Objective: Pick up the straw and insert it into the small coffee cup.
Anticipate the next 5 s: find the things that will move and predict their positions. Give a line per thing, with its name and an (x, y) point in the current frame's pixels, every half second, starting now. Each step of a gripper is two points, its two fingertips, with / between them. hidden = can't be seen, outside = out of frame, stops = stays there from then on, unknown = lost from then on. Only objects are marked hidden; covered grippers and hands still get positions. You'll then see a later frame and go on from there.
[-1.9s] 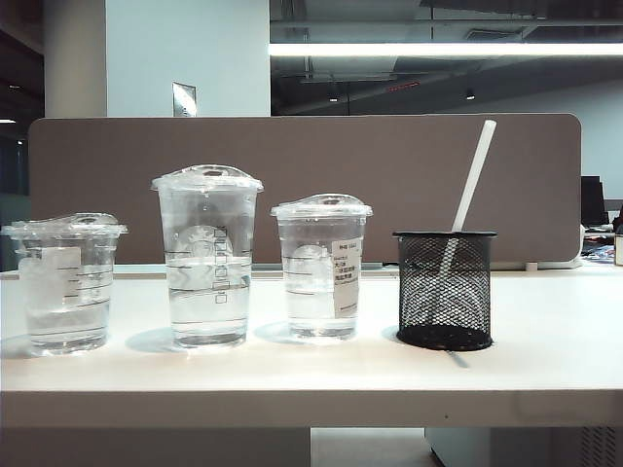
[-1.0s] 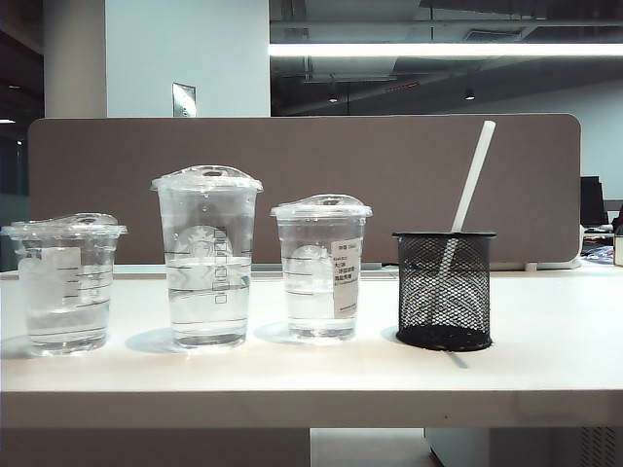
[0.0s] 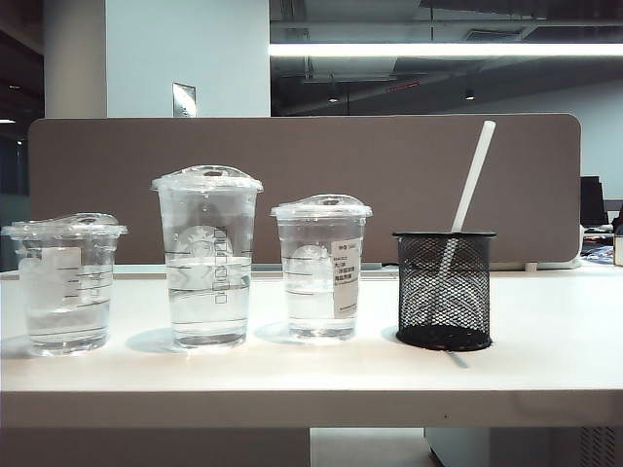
robot's right gripper: outside outside outside (512, 62)/(514, 63) (539, 176)/(541, 177) (558, 224)/(561, 225) (583, 225)/(586, 226) (519, 204)/(548, 212) (482, 165)/(512, 176) (446, 146)/(474, 157) (439, 172)/(468, 182)

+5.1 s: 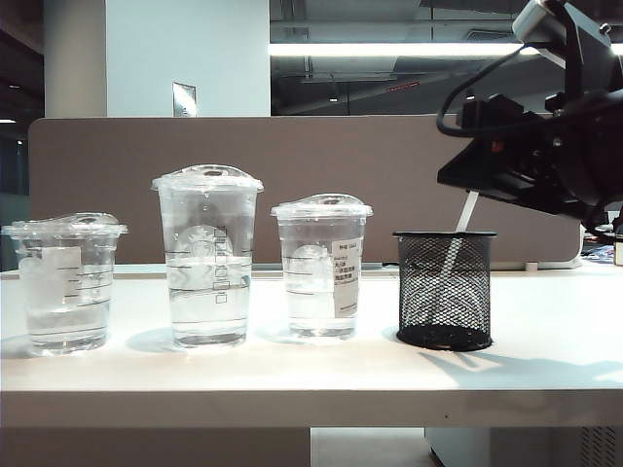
white straw: (461, 230) (437, 234) (444, 239) (442, 231) (434, 197) (445, 149) (391, 8) (211, 0) (152, 29) (131, 85) (119, 91)
black mesh pen holder: (445, 291) (418, 292) (409, 296) (408, 295) stops
robot's right gripper: (440, 175)/(468, 185) (450, 187)/(464, 191) (458, 190)/(467, 193) (459, 178)/(463, 179) (452, 143)/(457, 144) (461, 84)/(466, 84) outside outside outside (139, 11)/(144, 13) (128, 13)/(133, 15)

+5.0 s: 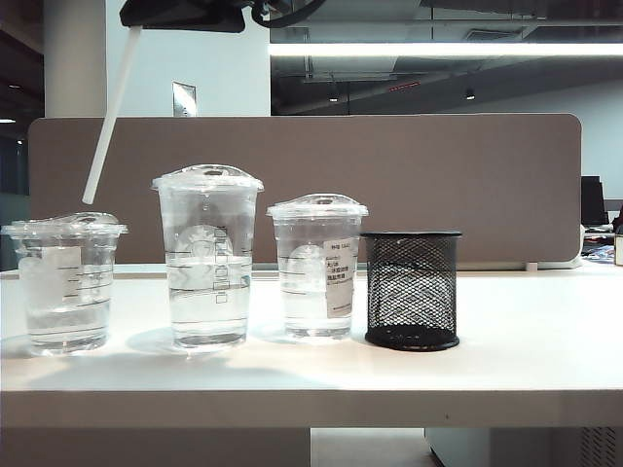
white straw: (119, 91) (104, 101) (111, 106) (118, 115) (107, 164) (89, 232) stops
robot's right gripper: (128, 12)/(133, 14) (113, 25)/(118, 27) (119, 34)/(124, 36) (126, 41)/(131, 43) (104, 58)/(139, 67) outside outside outside outside (566, 117)/(568, 118) (578, 189)/(581, 189)

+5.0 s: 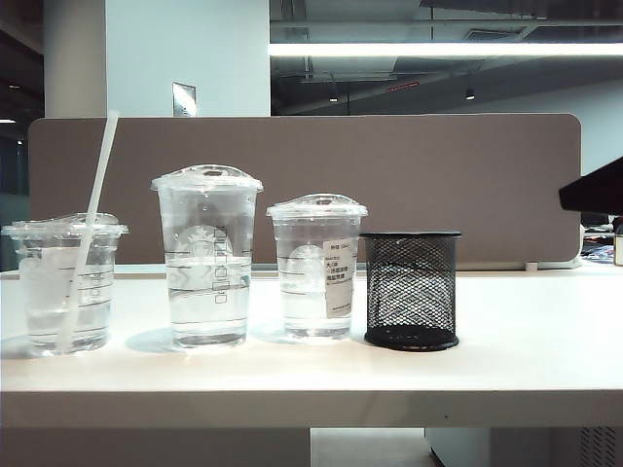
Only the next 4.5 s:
robot's right gripper: (578, 189)/(581, 189) (579, 187)/(581, 188) outside outside outside stops

